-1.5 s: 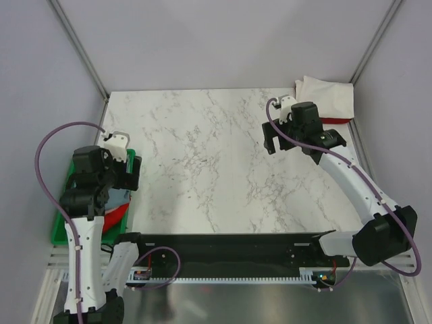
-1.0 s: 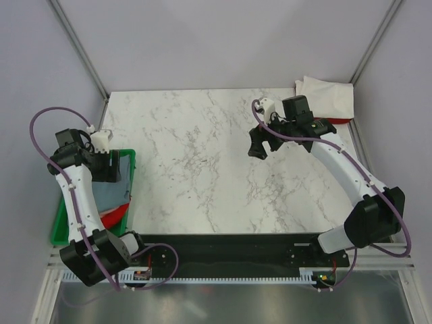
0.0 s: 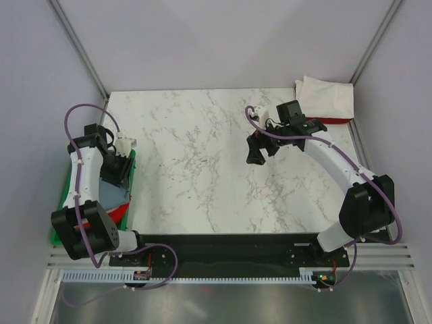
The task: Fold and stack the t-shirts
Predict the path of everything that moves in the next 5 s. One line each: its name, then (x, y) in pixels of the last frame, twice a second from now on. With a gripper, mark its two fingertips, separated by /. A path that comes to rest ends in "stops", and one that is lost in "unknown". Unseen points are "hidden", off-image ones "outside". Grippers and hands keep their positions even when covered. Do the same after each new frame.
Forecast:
blue-grey t-shirt: (103, 188) (103, 168) (103, 148) (164, 141) (212, 173) (217, 176) (221, 176) (222, 176) (223, 176) (226, 176) (219, 161)
robot's left gripper: (121, 185)/(128, 187) (124, 186)/(124, 186) (105, 131)/(105, 131) (139, 90)/(139, 90) (199, 131)/(199, 131) (226, 115)/(231, 121) (140, 109)/(152, 112) (120, 131)/(136, 134) (120, 133)/(136, 136) (121, 133)/(136, 135) (145, 139)/(155, 141)
robot's right gripper: (247, 161)/(258, 148) (248, 161)/(258, 147) (252, 132)/(267, 115) (250, 116)/(267, 100) (263, 134)/(280, 114) (270, 139)/(284, 120) (216, 176)/(219, 156) (196, 202)/(198, 186) (194, 197)/(196, 186) (196, 173)/(196, 173) (233, 90)/(233, 90)

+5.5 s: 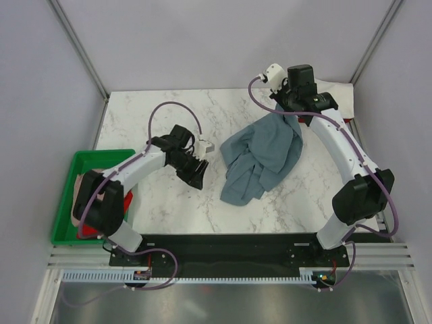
blue-grey t-shirt: (262, 155) (262, 155) (258, 153) (241, 144) (241, 159) (235, 159) (234, 159) (234, 159) (233, 163) (232, 171) (232, 171)
robot's left gripper: (195, 182)/(201, 188) (219, 183)/(224, 187) (226, 188)/(226, 188) (201, 119)/(201, 119) (192, 202)/(193, 207) (183, 164)/(186, 168) (182, 160)/(186, 164) (184, 167)/(187, 169) (198, 192)/(199, 193) (191, 176)/(195, 181) (154, 165)/(160, 168)
robot's right gripper: (285, 100)/(285, 100) (287, 102)/(287, 102) (288, 103)/(288, 103) (290, 78)/(290, 78) (300, 116)/(300, 116) (299, 115)/(299, 115) (296, 111)/(296, 111) stops

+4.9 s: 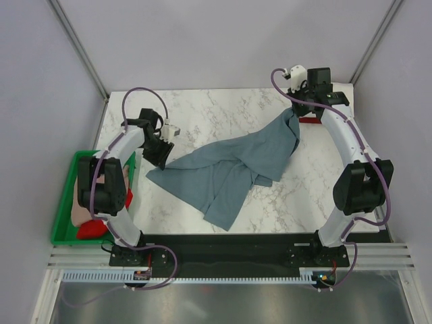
blue-grey t-shirt: (232, 171) (232, 171) (232, 171) (231, 163) (227, 161) (227, 161) (227, 161) (227, 160) (220, 147) (223, 148) (231, 154)
robot's left gripper: (158, 165)/(164, 169) (146, 171)/(152, 174) (148, 174)/(148, 174) (149, 159)/(149, 159) (149, 157)/(149, 157) (150, 158)/(150, 158) (150, 160)/(150, 160) (151, 160)/(151, 160) (149, 136)/(149, 136) (140, 94)/(140, 94) (152, 112)/(152, 112)
robot's right gripper: (294, 109)/(294, 109) (293, 110)/(293, 110) (293, 109)/(293, 109) (288, 96)/(290, 95) (289, 126)/(296, 119) (273, 175)/(273, 167) (272, 184)/(271, 176) (270, 175)/(270, 173) (285, 117)/(285, 117) (318, 66)/(318, 66) (308, 135)/(318, 119)

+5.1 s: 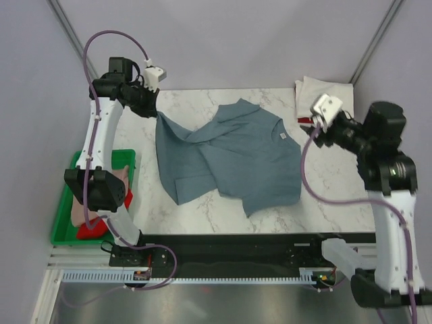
blue-grey t-shirt: (233, 156) (239, 164) (239, 164) (239, 164) (239, 164) (239, 164) (239, 165) (239, 165) (239, 165) (239, 165) (241, 160)
robot's left gripper: (157, 114)/(157, 114) (168, 132)/(168, 132) (175, 142)/(175, 142) (178, 145)/(178, 145) (180, 144)/(180, 144) (180, 144)/(180, 144) (181, 143)/(181, 143) (181, 144)/(181, 144) (183, 146)/(183, 146) (184, 146)/(184, 146) (183, 134)/(183, 134)
robot's right gripper: (300, 125)/(310, 111) (255, 99)/(260, 94) (249, 103)/(255, 98) (251, 106)/(253, 105) (255, 114)/(255, 114) (256, 123)/(256, 123) (261, 106)/(264, 104) (262, 113)/(265, 112) (261, 117)/(265, 116) (262, 115)/(263, 115) (265, 99)/(265, 99)

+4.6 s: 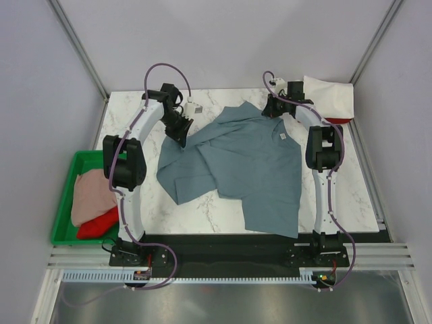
blue-grey t-shirt: (239, 165) (242, 158) (247, 147) (247, 147) (247, 148) (246, 162) (245, 168) stops
robot's left gripper: (185, 146)/(185, 146) (180, 124)/(180, 124) (178, 115)/(178, 115) (178, 119)/(178, 119) (184, 129)/(184, 129) (181, 144)/(181, 144) (183, 140)/(183, 140) stops
robot's right gripper: (262, 114)/(262, 114) (267, 86)/(267, 86) (270, 71)/(270, 71) (269, 85)/(274, 82) (272, 107)/(275, 106) (273, 146)/(276, 145) (288, 101)/(292, 100) (291, 126)/(295, 126) (288, 132)/(293, 132) stops

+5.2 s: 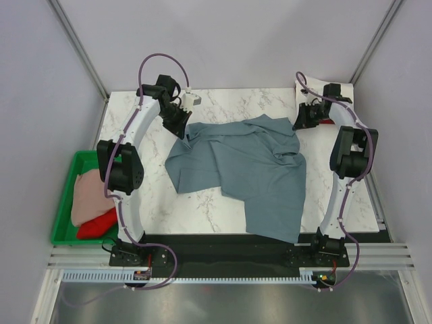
blue-grey t-shirt: (245, 168) (245, 168) (245, 168) (245, 168) (245, 168) (245, 168) (245, 167) (243, 164) (241, 160) (240, 145) (246, 126)
robot's left gripper: (183, 138)/(183, 138) (184, 136)/(184, 136) (184, 136)/(184, 136) (184, 134)/(184, 134) (184, 134)/(184, 134) (184, 134)/(184, 134) (184, 133)/(184, 133) (185, 132)/(185, 132) (184, 132)/(184, 132) (154, 89)/(154, 89) (125, 69)/(125, 69)
robot's right gripper: (293, 129)/(294, 129) (292, 123)/(292, 123) (290, 128)/(294, 127) (289, 133)/(294, 132) (292, 134)/(295, 134) (294, 134)/(295, 134) (294, 131)/(294, 131) (293, 128)/(294, 127) (293, 127)/(293, 127) (321, 65)/(321, 65) (369, 38)/(369, 38)

